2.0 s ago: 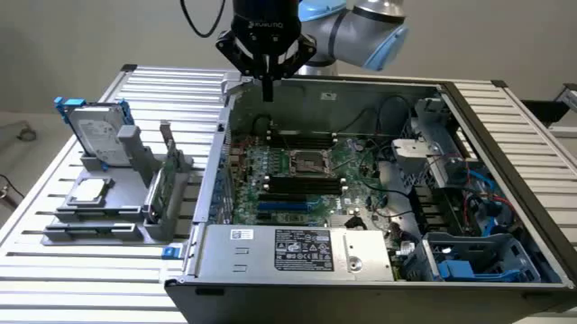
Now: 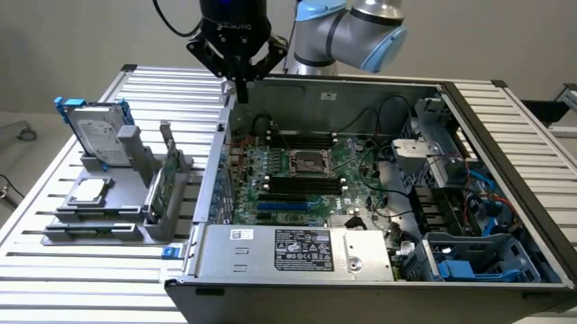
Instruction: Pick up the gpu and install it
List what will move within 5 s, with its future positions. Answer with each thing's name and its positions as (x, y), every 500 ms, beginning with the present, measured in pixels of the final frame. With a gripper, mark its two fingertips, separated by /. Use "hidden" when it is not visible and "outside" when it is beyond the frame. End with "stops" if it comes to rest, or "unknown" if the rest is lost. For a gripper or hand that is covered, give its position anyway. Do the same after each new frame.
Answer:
gripper: (244, 99)/(243, 99) (229, 102)/(228, 101) (214, 105)/(213, 105) (199, 108)/(199, 108) (185, 111)/(184, 111) (170, 113)/(170, 113) (156, 116)/(156, 116) (147, 117)/(147, 117) stops

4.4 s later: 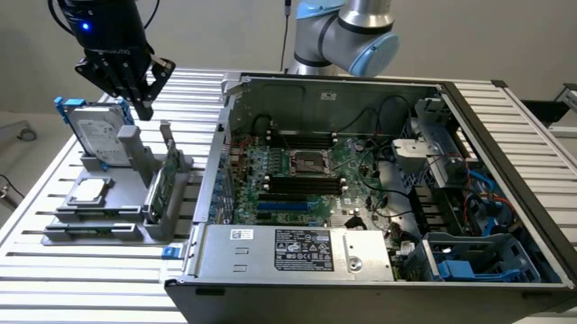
gripper: (147, 117)/(147, 117) (147, 117)/(147, 117) (153, 118)/(141, 117) (158, 121)/(137, 120) (159, 128)/(138, 127) (159, 134)/(139, 133) (160, 140)/(140, 139) (161, 146)/(140, 145) (162, 151)/(141, 151) (162, 157)/(142, 157) (163, 162)/(143, 162)

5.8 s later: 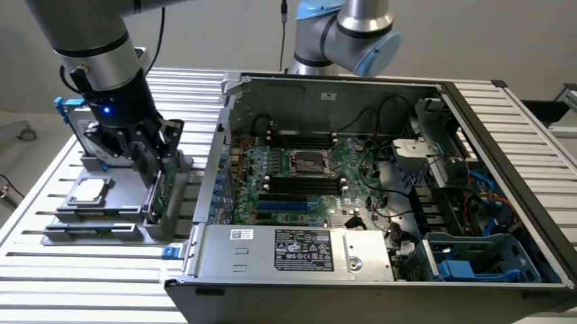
gripper: (165, 169)/(145, 170) (166, 173)/(147, 173) (167, 176)/(148, 177) (168, 178)/(149, 179) (169, 178)/(150, 179) (169, 178)/(150, 179) (169, 178)/(150, 179) (169, 179)/(150, 179) (169, 179)/(150, 179) (167, 179)/(153, 179) (165, 179)/(155, 179)

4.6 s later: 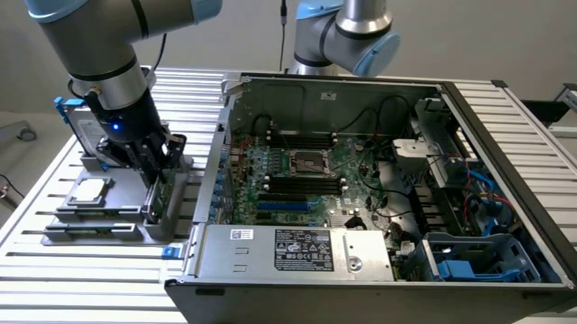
graphics card: (161, 181) (161, 180) (160, 178) (159, 177) (156, 172) (152, 164) (149, 156) (146, 148) (148, 139) (158, 130) (169, 119)
gripper: (166, 179)/(154, 179) (165, 179)/(155, 179) (165, 179)/(155, 179) (164, 176)/(154, 176) (160, 168)/(150, 168) (157, 159)/(146, 159) (153, 149)/(142, 149) (149, 139)/(138, 139) (151, 128)/(139, 128) (162, 116)/(150, 116) (174, 103)/(161, 103)

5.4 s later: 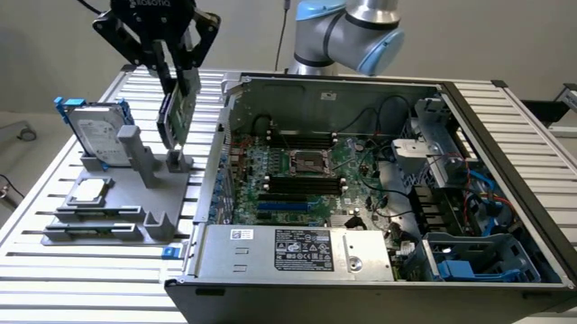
graphics card: (179, 109) (190, 109) (202, 108) (213, 108) (225, 108) (241, 112) (258, 117) (276, 123) (292, 130) (306, 135) (316, 140)
gripper: (184, 92)/(171, 92) (199, 82)/(186, 82) (216, 83)/(203, 82) (228, 85)/(215, 85) (236, 90)/(223, 90) (249, 96)/(236, 96) (266, 102)/(253, 102) (282, 108)/(269, 108) (297, 114)/(285, 114) (311, 119)/(299, 119) (319, 123)/(307, 122)

